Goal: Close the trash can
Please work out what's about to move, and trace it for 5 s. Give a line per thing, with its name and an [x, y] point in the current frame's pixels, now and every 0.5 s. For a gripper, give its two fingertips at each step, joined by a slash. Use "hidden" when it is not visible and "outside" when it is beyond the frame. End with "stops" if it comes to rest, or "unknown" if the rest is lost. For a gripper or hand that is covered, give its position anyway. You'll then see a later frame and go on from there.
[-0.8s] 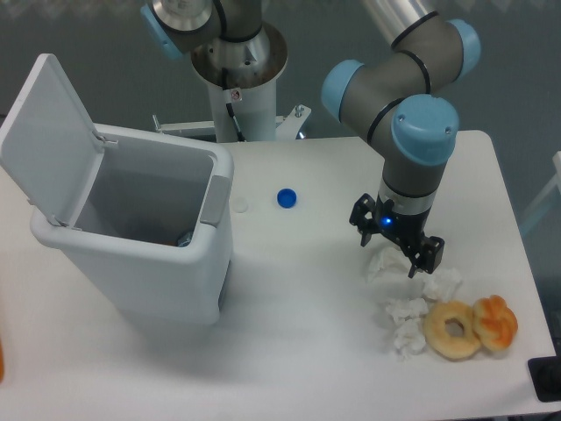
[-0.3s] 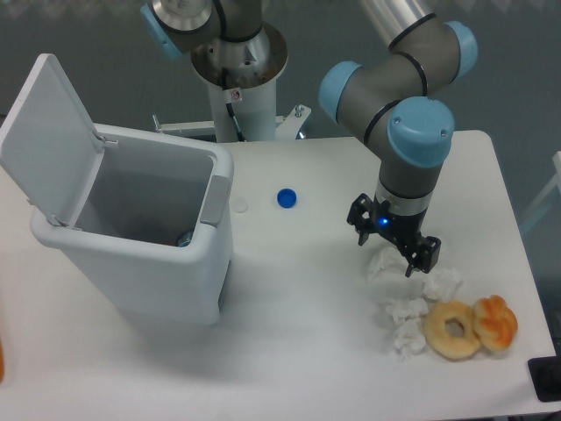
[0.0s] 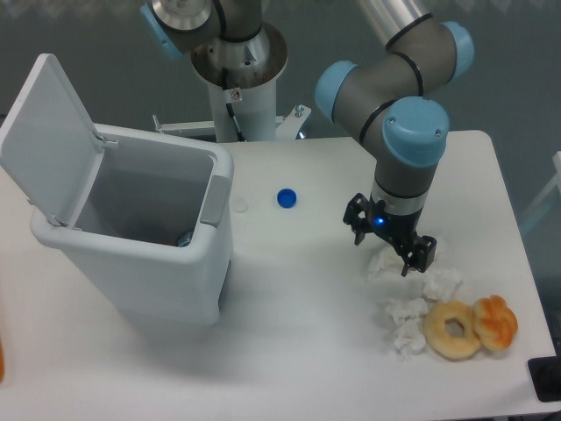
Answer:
white trash can lid: [51, 143] [51, 143] [51, 143] [51, 143] [51, 143] [51, 143] [51, 143] [51, 144] [51, 145] [56, 146] [69, 150]
gripper: [404, 272]/[360, 243] [402, 258]/[353, 237] [399, 235]/[340, 226] [366, 204]/[300, 209] [247, 165]/[168, 159] [141, 123]/[51, 97] [83, 123]/outside [57, 123]/outside [76, 137]/outside [105, 136]/[24, 111] [126, 141]/[45, 119]

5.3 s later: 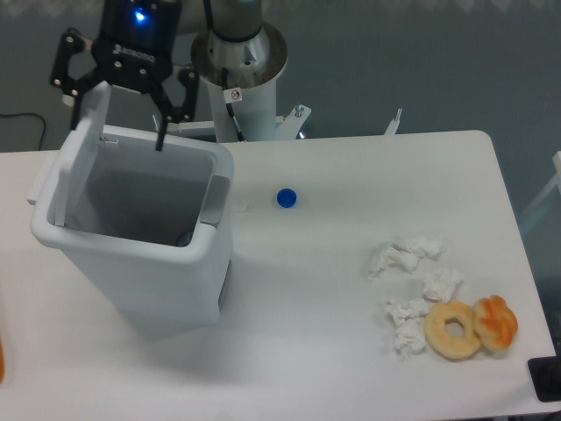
white trash can lid: [81, 155] [96, 163] [110, 170] [118, 176] [126, 182] [130, 187] stops
gripper: [151, 147]/[71, 127] [187, 158]/[112, 140] [210, 166]/[138, 152] [220, 173]/[151, 160] [242, 192]/[177, 183] [251, 202]/[188, 193] [251, 207]/[190, 198] [251, 209]/[191, 201] [258, 203]/[195, 194] [356, 217]/[294, 210] [429, 241]/[373, 224]

